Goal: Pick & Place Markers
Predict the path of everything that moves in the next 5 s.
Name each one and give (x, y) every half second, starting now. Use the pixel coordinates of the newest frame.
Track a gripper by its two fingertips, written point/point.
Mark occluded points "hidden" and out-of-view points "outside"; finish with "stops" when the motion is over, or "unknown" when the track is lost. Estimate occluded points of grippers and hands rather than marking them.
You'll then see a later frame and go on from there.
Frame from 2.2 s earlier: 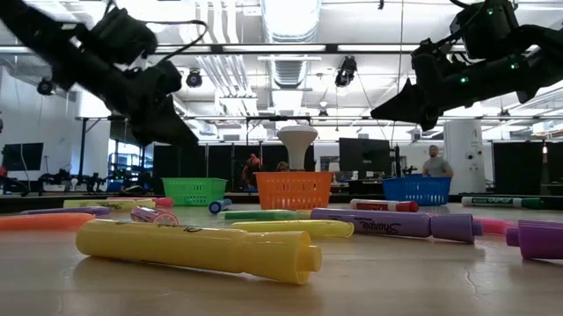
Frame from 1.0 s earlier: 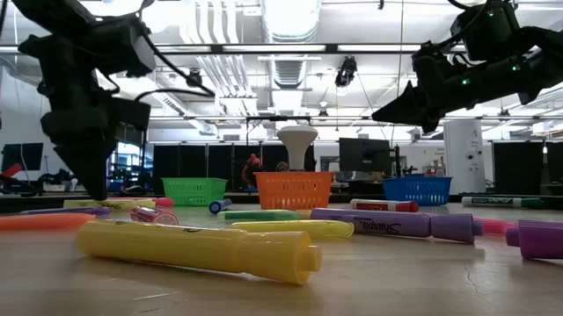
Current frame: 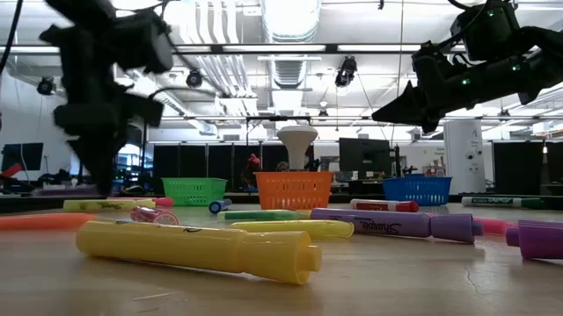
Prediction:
robot's left gripper: (106, 188)/(105, 188) (205, 125)/(206, 125) (209, 149)/(211, 148) (201, 177)/(205, 177) (204, 137)/(207, 136) (196, 124)/(196, 124) (189, 127)/(189, 127) (188, 131)/(188, 131) (188, 131)/(188, 131) (186, 137)/(187, 136) (186, 137)/(187, 136)
robot's right gripper: (371, 118)/(371, 118) (371, 118)/(371, 118) (371, 118)/(371, 118) (372, 120)/(372, 120) (372, 121)/(372, 121) (368, 120)/(368, 120) (400, 132)/(403, 135) (431, 129)/(431, 142) (465, 196)/(466, 198) (459, 230)/(462, 229) (463, 232)/(463, 231)

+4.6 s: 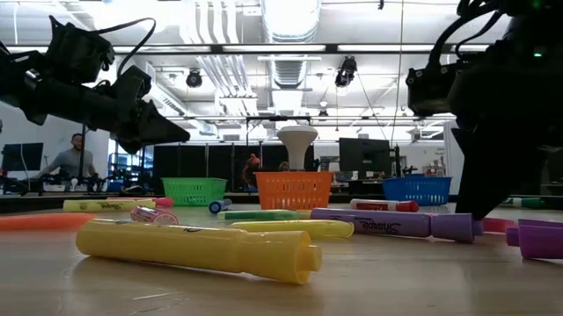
slim pink highlighter: (472, 223) (472, 221) (418, 159) (310, 77) (251, 49) (225, 37) (222, 40) (223, 47) (224, 54) (223, 65) (210, 113)
robot's left gripper: (186, 137)/(187, 136) (186, 137)/(187, 136) (186, 139)/(186, 138) (193, 105)/(191, 98) (188, 53)/(182, 43) (197, 38)/(189, 26) (209, 43)/(203, 32) (226, 39)/(220, 28) (228, 44)/(227, 41) (228, 62)/(228, 59) (216, 109)/(218, 108)
robot's right gripper: (460, 231)/(463, 230) (463, 230)/(463, 229) (423, 161)/(423, 162) (296, 80)/(296, 83) (247, 48)/(248, 51) (220, 41)/(221, 44) (219, 39)/(220, 42) (220, 47)/(221, 50) (220, 59)/(222, 63) (223, 82)/(230, 91) (232, 103)/(238, 108)

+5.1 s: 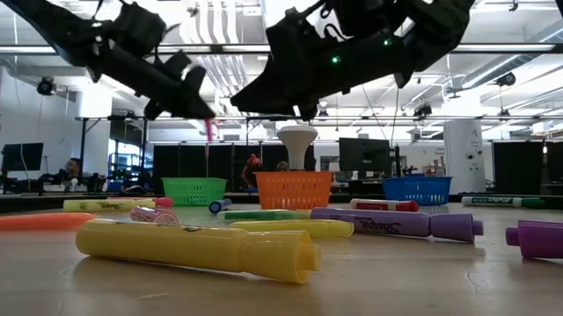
slim pink highlighter: (208, 123) (200, 164) hidden hidden hidden hidden hidden hidden hidden hidden hidden
thick lavender Sharpie highlighter: (397, 224) (397, 224) (397, 224) (397, 224) (397, 224) (397, 224) (397, 224) (396, 223) (394, 207) (393, 142) (410, 116)
robot's left gripper: (209, 117)/(211, 116) (200, 161)/(203, 161) (199, 160)/(203, 160) (207, 130)/(207, 130) (197, 125)/(197, 125) (199, 117)/(199, 117) stops
robot's right gripper: (233, 104)/(238, 108) (234, 106)/(238, 108) (235, 108)/(239, 111) (234, 95)/(234, 95) (289, 82)/(289, 82) (388, 129)/(387, 135) (386, 170)/(392, 179) (391, 214)/(396, 213) (411, 234)/(410, 231) (406, 126)/(406, 128) (408, 120)/(412, 120)

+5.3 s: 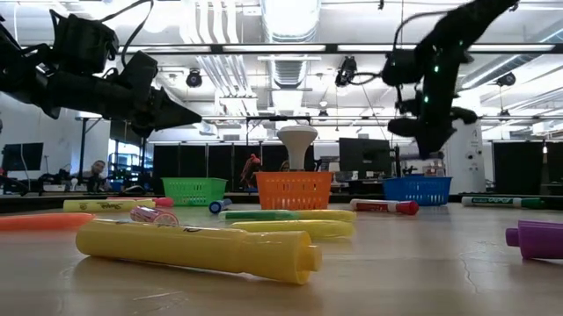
slim orange highlighter: (42, 222) (42, 222) (42, 222) (42, 222) (42, 222) (42, 222) (38, 222) (74, 180) (121, 128) (161, 117) (176, 132)
robot's left gripper: (199, 119)/(199, 119) (199, 119)/(199, 119) (199, 120)/(199, 120) (197, 125)/(197, 125) (173, 154)/(173, 154) (72, 172)/(59, 173) (31, 208)/(10, 215) (4, 225)/outside (83, 128)/(81, 128) (160, 120)/(161, 120) (167, 131)/(168, 131)
robot's right gripper: (423, 161)/(427, 160) (415, 188)/(420, 187) (406, 178)/(413, 177) (372, 129)/(373, 129) (370, 116)/(370, 117) (358, 124)/(358, 125) (354, 130)/(354, 131) stops

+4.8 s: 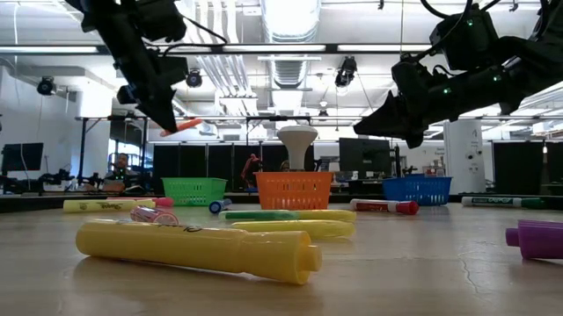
slim orange highlighter: (181, 127) (167, 139) (177, 140) (187, 141) (196, 145) (206, 154) (207, 164) (207, 174) hidden hidden hidden
robot's left gripper: (169, 130)/(171, 130) (155, 141)/(156, 142) (164, 152)/(165, 152) (178, 148)/(180, 148) (191, 150)/(192, 150) (198, 157)/(200, 157) (198, 166)/(199, 166) (197, 172)/(200, 172) (209, 149)/(209, 149) (217, 134)/(217, 134) (221, 128)/(221, 128)

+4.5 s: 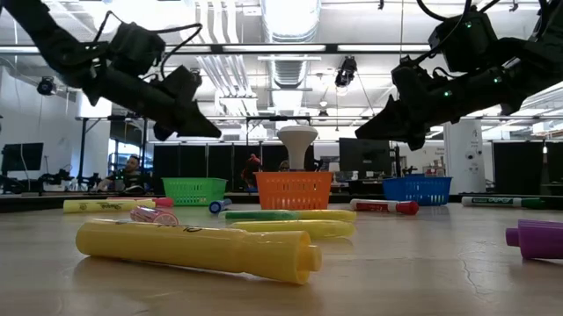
robot's left gripper: (217, 134)/(217, 134) (221, 128)/(221, 128) (222, 112)/(222, 112) (204, 133)/(204, 133) stops
robot's right gripper: (355, 136)/(355, 136) (352, 132)/(352, 133) (347, 124)/(347, 125) (357, 135)/(358, 135) (384, 165)/(390, 168) (389, 204)/(400, 202) (396, 213)/(399, 212) (413, 156)/(416, 155) (327, 142)/(333, 142) (308, 176)/(315, 175) (302, 163)/(313, 162)

